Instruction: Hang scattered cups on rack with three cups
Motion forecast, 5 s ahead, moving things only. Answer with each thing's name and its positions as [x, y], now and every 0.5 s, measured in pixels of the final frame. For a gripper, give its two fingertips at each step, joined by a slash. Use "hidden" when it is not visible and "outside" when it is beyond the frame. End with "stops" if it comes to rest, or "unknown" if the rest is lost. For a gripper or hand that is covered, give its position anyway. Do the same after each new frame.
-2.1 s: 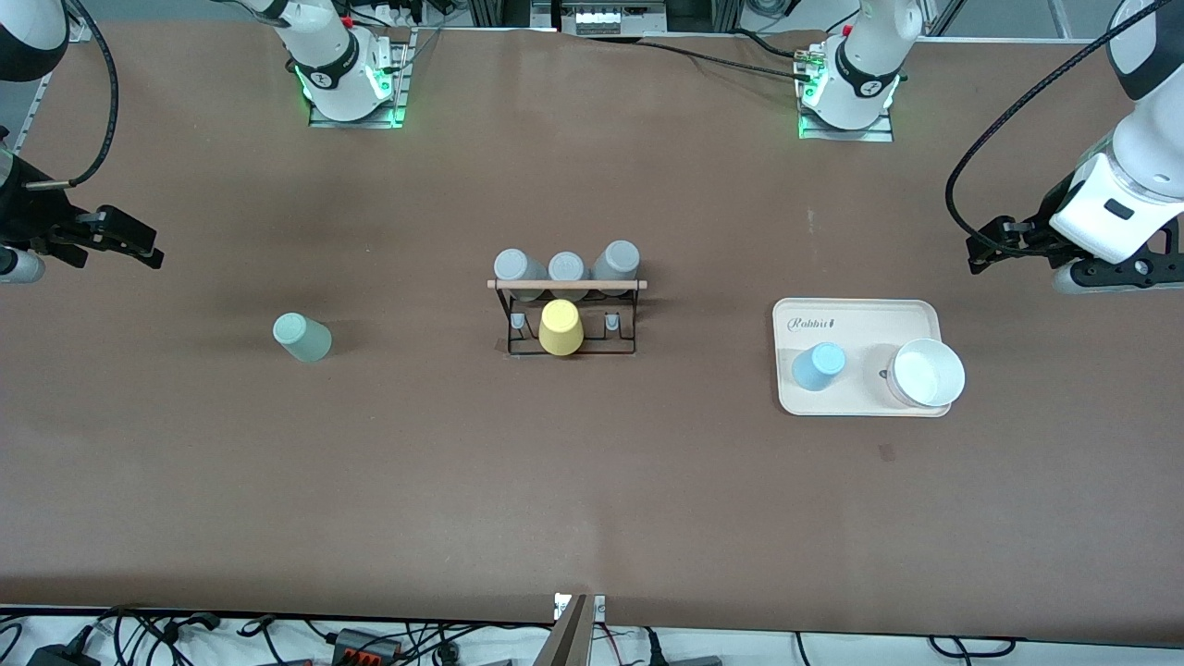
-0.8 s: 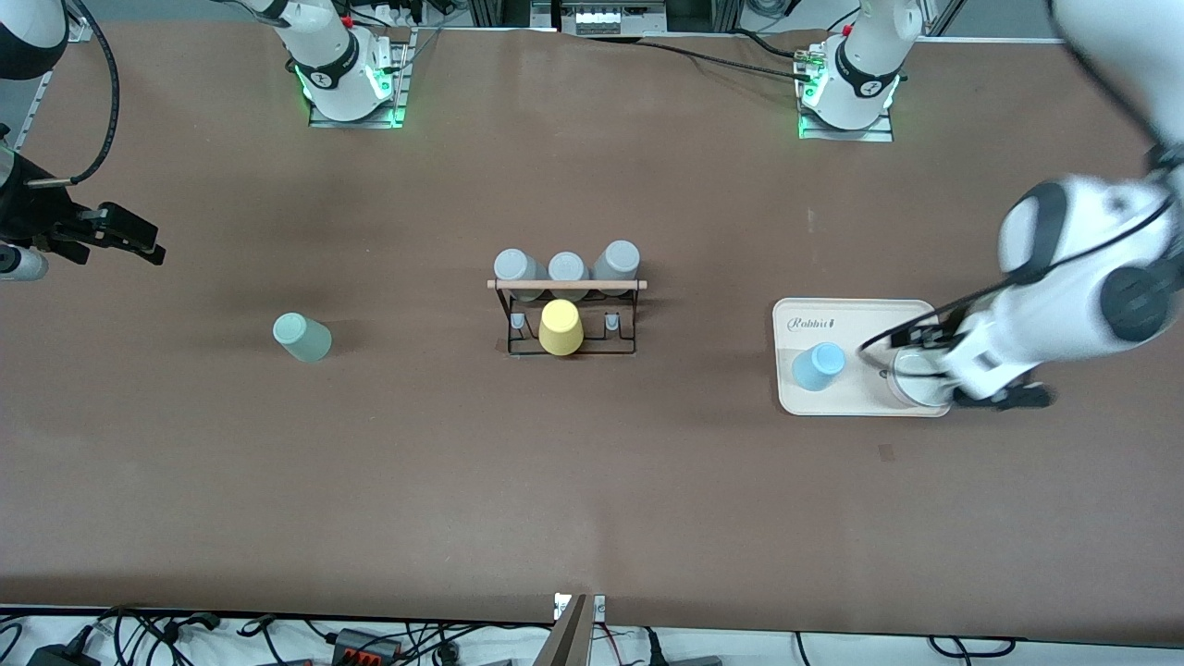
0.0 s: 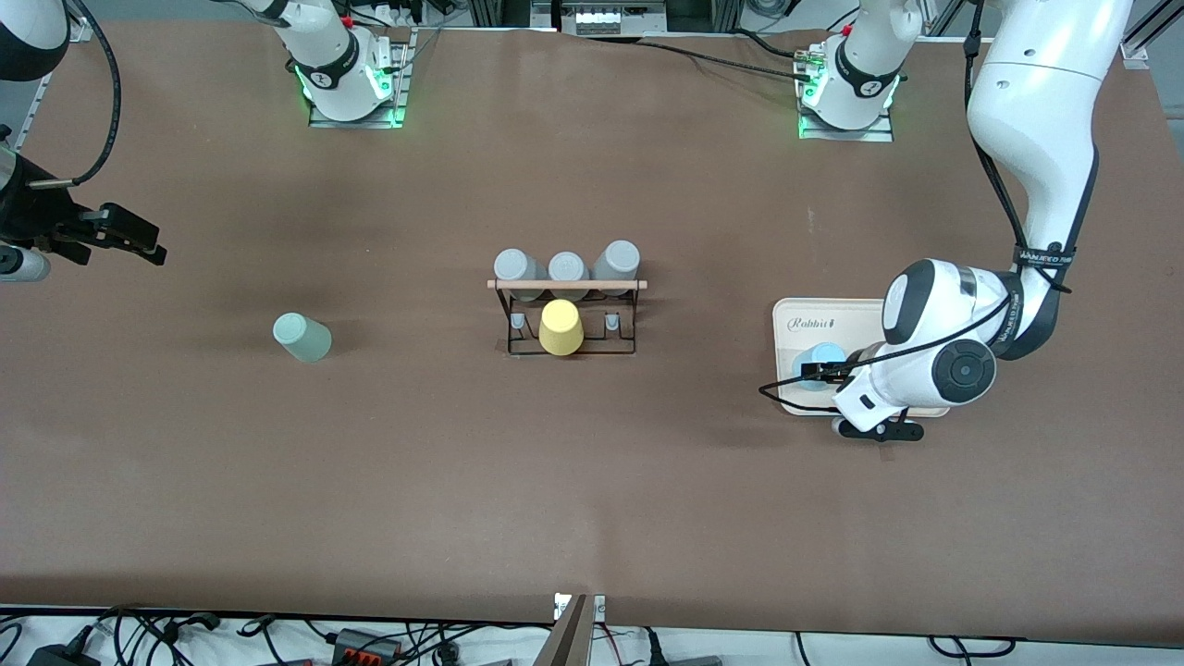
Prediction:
light blue cup: [818, 366] [818, 366] [818, 366] [812, 367] [762, 365] [651, 330] [622, 325] [618, 324] hidden hidden hidden
robot's left gripper: [809, 373]/[859, 375] [795, 358]/[843, 361] [803, 358]/[838, 360] [803, 360]/[839, 362] [747, 351]/[787, 356] [625, 324]/[664, 317] [609, 321]/[647, 314] [600, 319]/[638, 312] [592, 321]/[628, 315] [659, 365]/[718, 355] [865, 376]/[934, 358]
robot's right gripper: [90, 258]/[160, 259] [90, 258]/[159, 259] [89, 258]/[159, 259] [89, 258]/[159, 259] [88, 258]/[158, 259] [86, 260]/[156, 261] [94, 266]/[163, 267] [129, 286]/[194, 287] [147, 287]/[212, 285] [150, 291]/[214, 290] [167, 298]/[229, 297]

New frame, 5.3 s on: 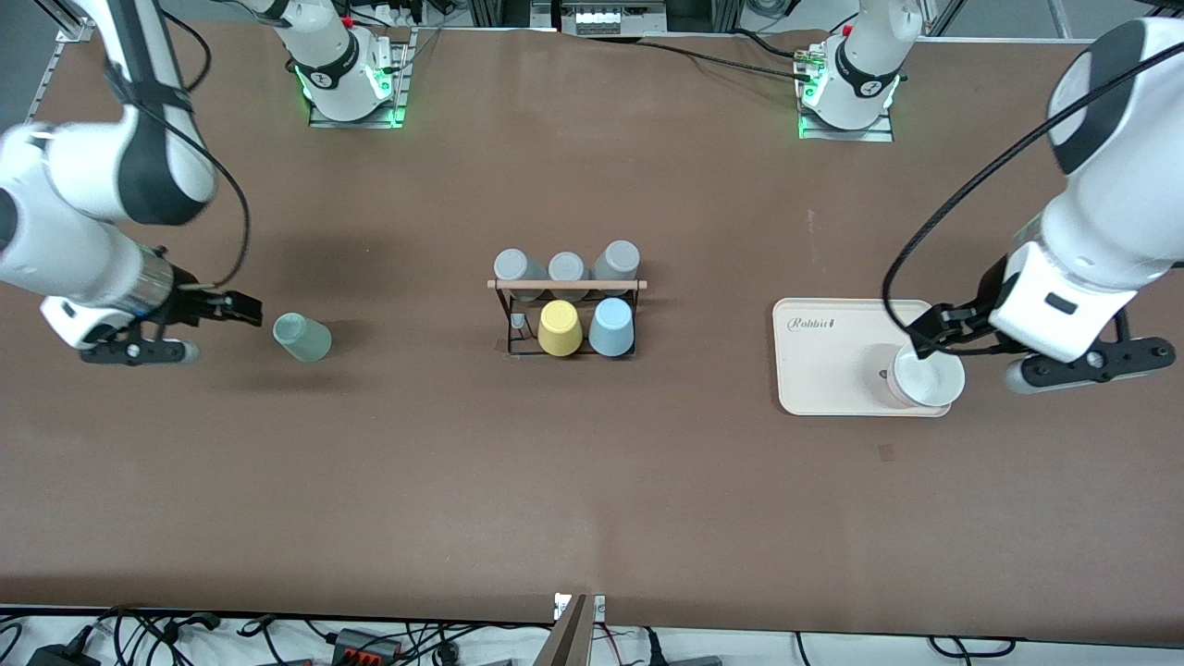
mint green cup: [302, 337] [302, 337] [302, 337] [300, 339] [308, 356] [383, 350] [485, 332] [513, 327] stops
robot's left gripper: [919, 351]/[993, 339] [894, 300]/[966, 290] [948, 308]/[1013, 294] [947, 292]/[1017, 287] stops
robot's right gripper: [197, 319]/[254, 319] [243, 335]/[295, 338] [267, 333]/[315, 338] [275, 336]/[316, 340] [272, 356]/[309, 357] [364, 348]/[406, 349] [468, 321]/[507, 330] [491, 315]/[530, 324] [489, 319]/[527, 328] stops

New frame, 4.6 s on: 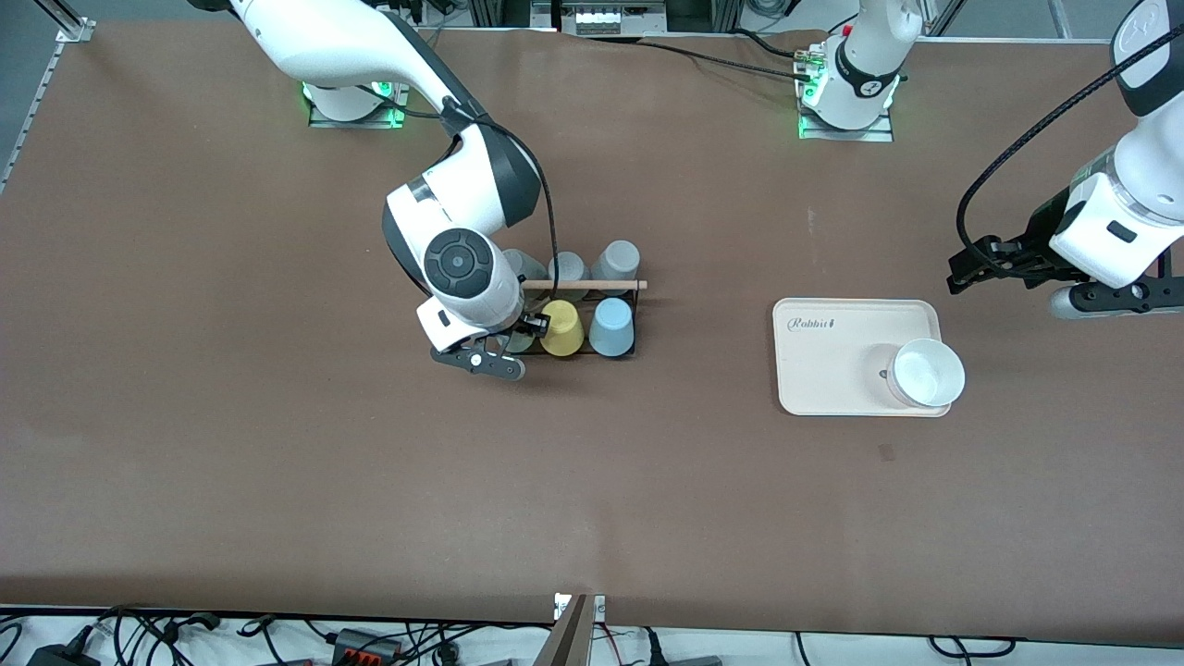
robot's right gripper: [491, 321]/[527, 330] [477, 329]/[528, 346] [451, 348]/[505, 368] [305, 377]/[365, 394] [153, 381]/[220, 390] [44, 333]/[120, 336] [71, 296]/[144, 297] [82, 276]/[153, 277] stops

